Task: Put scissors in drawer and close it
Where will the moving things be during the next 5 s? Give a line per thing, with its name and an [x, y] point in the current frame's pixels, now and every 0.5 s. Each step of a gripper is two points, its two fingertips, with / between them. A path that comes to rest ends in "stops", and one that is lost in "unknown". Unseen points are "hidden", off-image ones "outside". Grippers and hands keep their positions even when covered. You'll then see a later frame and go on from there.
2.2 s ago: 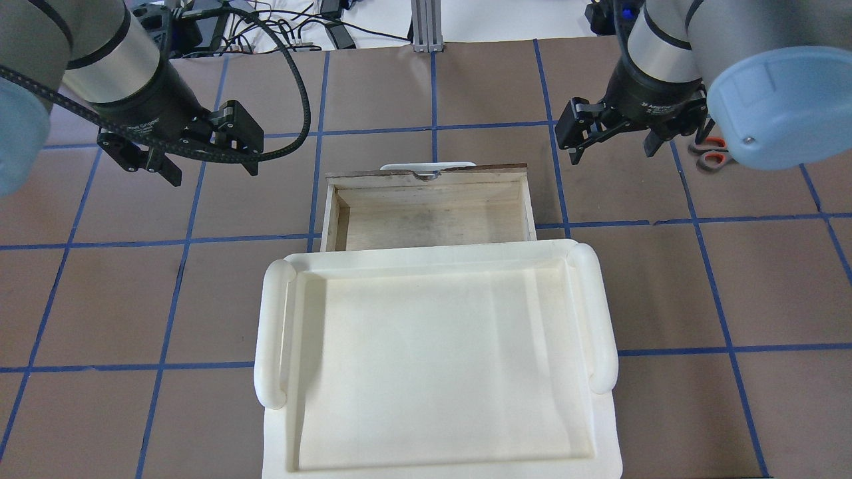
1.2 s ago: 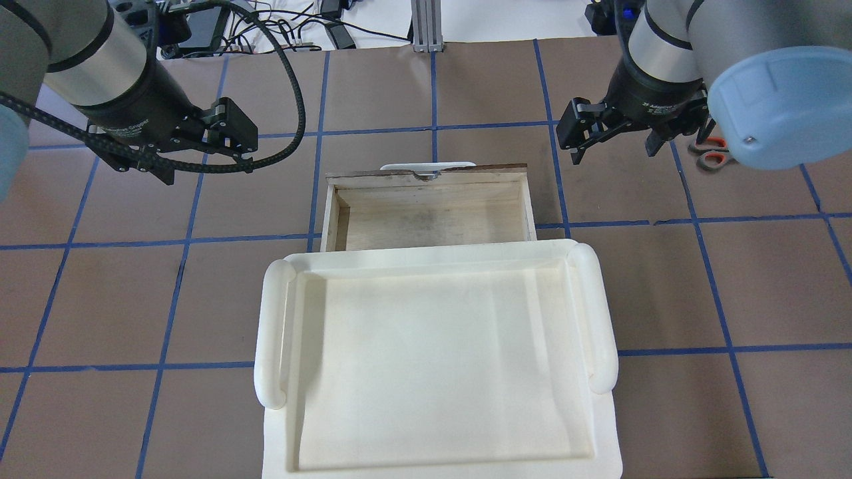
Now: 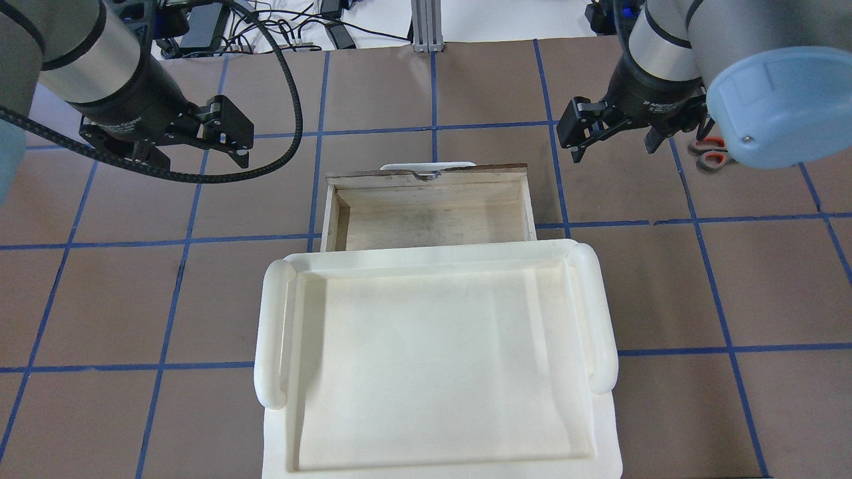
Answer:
left gripper: [166, 176]/[246, 166] [168, 174]/[246, 166] [164, 170]/[243, 162] [157, 161]/[237, 156] [156, 159]/[237, 152] [156, 158]/[237, 152] [163, 161]/[241, 155] [169, 164]/[246, 159] stops
right gripper: [576, 161]/[651, 152] [575, 162]/[650, 153] [592, 159]/[659, 144] [640, 148]/[689, 123] [695, 152]/[722, 125] [730, 162]/[751, 136] [747, 161]/[766, 138] [761, 160]/[778, 140] [756, 165]/[773, 144] [751, 171]/[764, 148] [749, 167]/[760, 151]

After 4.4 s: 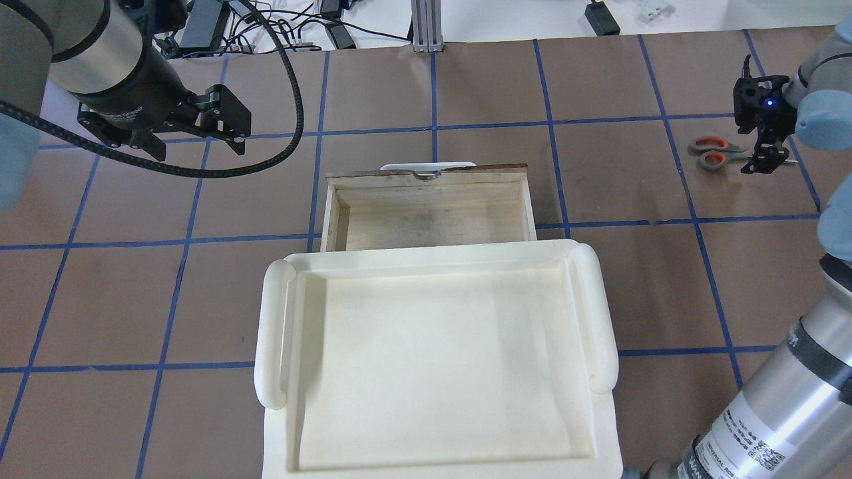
orange and grey scissors: [731, 154] [731, 155] [732, 157] [728, 144] [720, 118] [666, 113] [577, 125] [495, 152] [440, 183] [416, 209] [415, 227]
left gripper: [162, 160]/[242, 154] [168, 163]/[247, 158] [173, 166]/[251, 161] stops
right gripper: [751, 172]/[765, 148] [750, 168]/[761, 150] [749, 164]/[757, 153] [742, 150]/[750, 141] [732, 126]/[740, 117] [674, 121]/[682, 111] [585, 134]/[592, 123] [498, 162]/[504, 150] [441, 194]/[446, 182] [417, 218]/[420, 206] [418, 235]/[420, 223]

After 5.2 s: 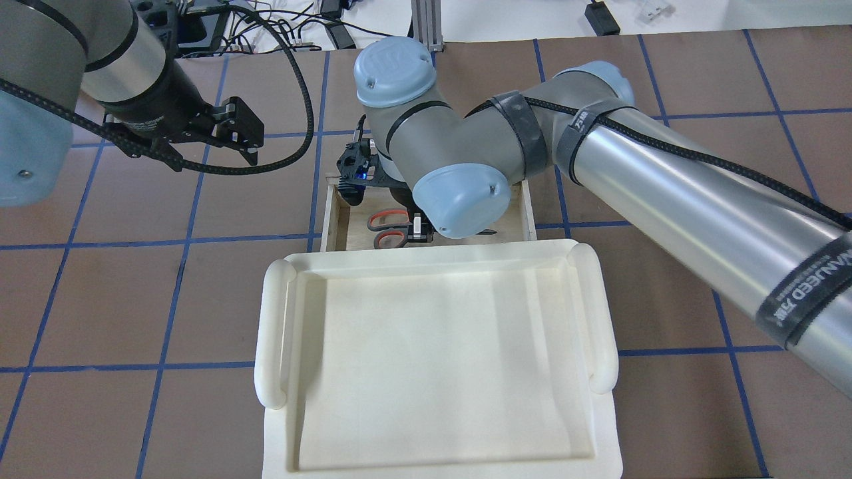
left gripper: [178, 170]/[254, 165] [180, 170]/[255, 165] [180, 170]/[255, 165] [178, 166]/[254, 161] [209, 155]/[280, 149] [253, 142]/[318, 134] [297, 128]/[356, 119] [359, 121]/[414, 113] [394, 134]/[446, 127] [404, 150]/[456, 146] [405, 161]/[457, 160]
right gripper: [419, 238]/[421, 226] [418, 242]/[419, 224] [422, 227]/[433, 199] [486, 173]/[535, 143] [530, 154]/[593, 127] [565, 150]/[633, 128] [600, 145]/[673, 129] [600, 147]/[674, 131] stops

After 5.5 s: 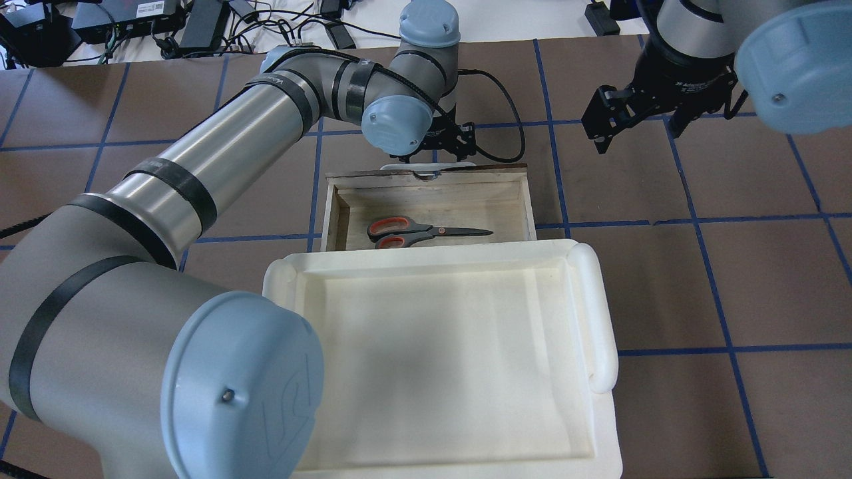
orange and grey scissors: [415, 233] [415, 233] [415, 234] [417, 237] [416, 242] [414, 255] hidden hidden hidden hidden hidden
wooden drawer with white handle: [429, 213] [429, 213] [429, 214] [429, 217] [429, 222] [430, 234] [430, 250] [430, 267] [430, 282] hidden hidden
left gripper: [406, 164]/[459, 162] [407, 167]/[461, 165] [408, 168]/[462, 167] [410, 170]/[466, 169] [408, 176]/[466, 174] [405, 189]/[466, 186] [404, 205]/[466, 202] [402, 221]/[465, 219] [401, 237]/[465, 235] [401, 248]/[465, 245] [403, 256]/[467, 254]

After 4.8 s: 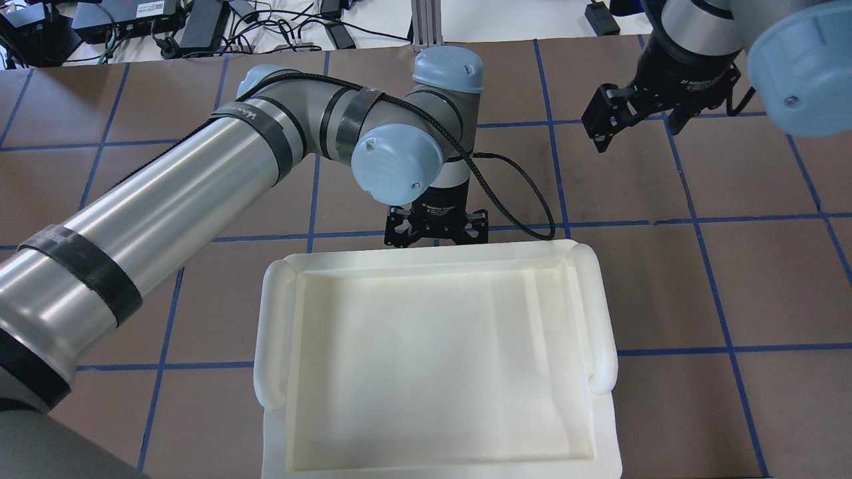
left gripper: [403, 255]/[467, 253] [402, 258]/[467, 255] [400, 232]/[463, 231] [378, 180]/[446, 178] [355, 166]/[435, 163] [283, 168]/[363, 160] [205, 172]/[284, 160] [201, 168]/[277, 158] [201, 170]/[275, 161] stops

